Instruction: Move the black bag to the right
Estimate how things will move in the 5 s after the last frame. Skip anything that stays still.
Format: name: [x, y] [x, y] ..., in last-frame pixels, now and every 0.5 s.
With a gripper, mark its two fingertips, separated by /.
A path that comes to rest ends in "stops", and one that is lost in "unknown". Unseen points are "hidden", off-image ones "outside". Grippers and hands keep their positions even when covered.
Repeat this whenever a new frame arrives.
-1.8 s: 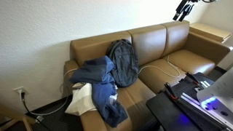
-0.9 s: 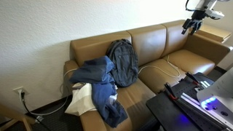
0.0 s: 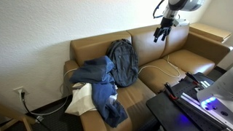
gripper: [162, 40]/[156, 42] [146, 39]/[138, 38] [144, 46]/[134, 44] [133, 49]/[124, 46] [134, 46]/[126, 41] [138, 39]/[133, 32] [138, 38]/[133, 31] [139, 45]/[132, 40] [138, 43]/[131, 37] [138, 44]/[130, 40] [125, 52]/[116, 49]

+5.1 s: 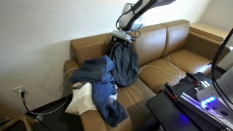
black backpack: [122, 63] [123, 63] [123, 63] [124, 65] [130, 59] [137, 51] [153, 39] [172, 39] [167, 45] [160, 51] [162, 53]
gripper: [123, 51]/[114, 47] [121, 44]/[114, 39] [120, 44]/[115, 40] [123, 51]/[121, 50] [127, 49]/[126, 48] [139, 36]/[138, 35] [157, 25]/[156, 24] [178, 24]/[176, 23] [169, 38]/[167, 38] [160, 39]/[158, 39] [159, 43]/[156, 41]

